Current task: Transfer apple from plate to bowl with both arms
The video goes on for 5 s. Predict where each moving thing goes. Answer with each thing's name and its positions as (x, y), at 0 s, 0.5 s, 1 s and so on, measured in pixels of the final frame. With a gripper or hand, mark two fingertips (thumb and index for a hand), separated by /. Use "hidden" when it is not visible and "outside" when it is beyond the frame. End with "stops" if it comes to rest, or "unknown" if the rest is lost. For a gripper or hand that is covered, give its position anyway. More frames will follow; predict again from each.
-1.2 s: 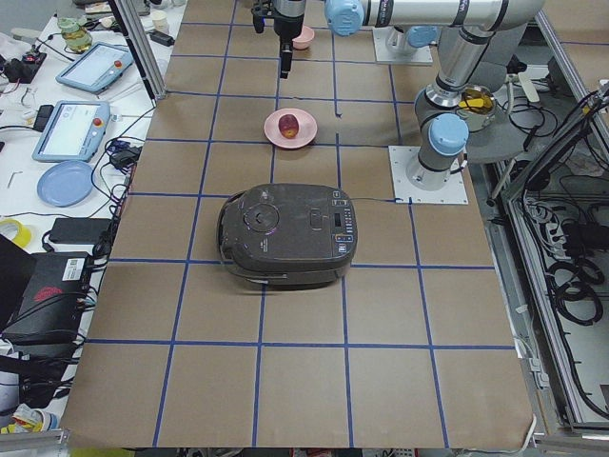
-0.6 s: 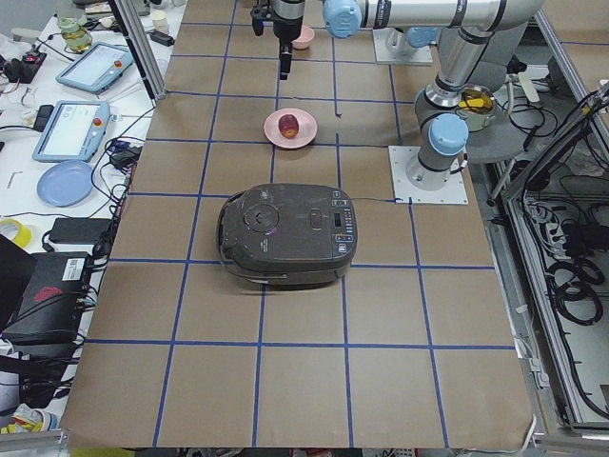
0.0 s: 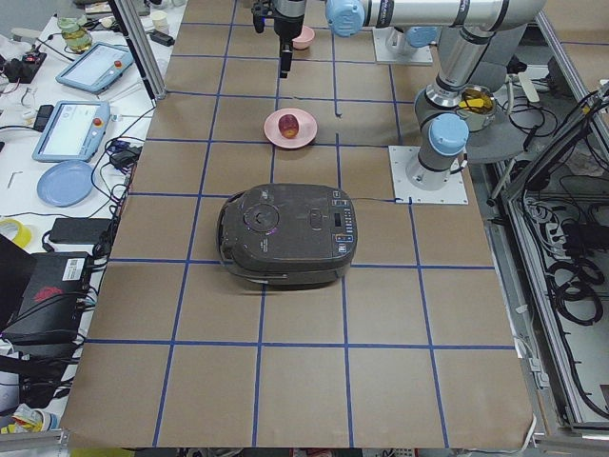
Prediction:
red apple: (288, 126) (288, 126) (288, 126) (288, 126) (288, 126) (288, 126) (288, 126) (288, 125) (291, 107) (295, 90) (298, 75)
left gripper: (284, 78)/(284, 69) (284, 79)/(284, 69) (284, 81)/(284, 72) (286, 92)/(286, 82) (291, 108)/(289, 97) (296, 123)/(292, 112) (295, 130)/(291, 118) (293, 132)/(289, 120) (297, 114)/(293, 103) (300, 95)/(296, 85) (302, 80)/(299, 70)
human hand: outside outside outside outside (83, 15)/(89, 18) (79, 13)/(85, 16) (60, 9)/(67, 13) (38, 5)/(44, 10) (30, 14)/(35, 20) (23, 24)/(26, 30) (16, 31)/(19, 39)

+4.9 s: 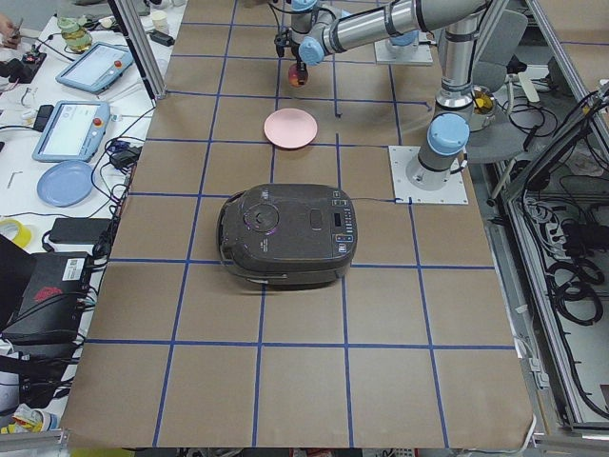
red apple: (298, 75) (296, 72) (295, 71) (295, 71) (295, 71) (298, 66) (301, 60) (301, 63) stops
left gripper: (303, 80)/(299, 70) (301, 78)/(297, 68) (300, 77)/(296, 67) (299, 78)/(296, 67) (299, 78)/(296, 68) (302, 72)/(299, 62) (306, 66)/(302, 57) (306, 69)/(303, 60) (305, 69)/(302, 59) (303, 69)/(301, 58) (297, 74)/(296, 64)
right gripper: (302, 32)/(302, 27) (302, 37)/(302, 32) (302, 42)/(302, 39) (301, 52)/(301, 48) (301, 61)/(301, 58) (301, 62)/(301, 59) (301, 63)/(301, 59) (301, 63)/(301, 59) (302, 60)/(302, 55) (304, 57)/(304, 51) outside

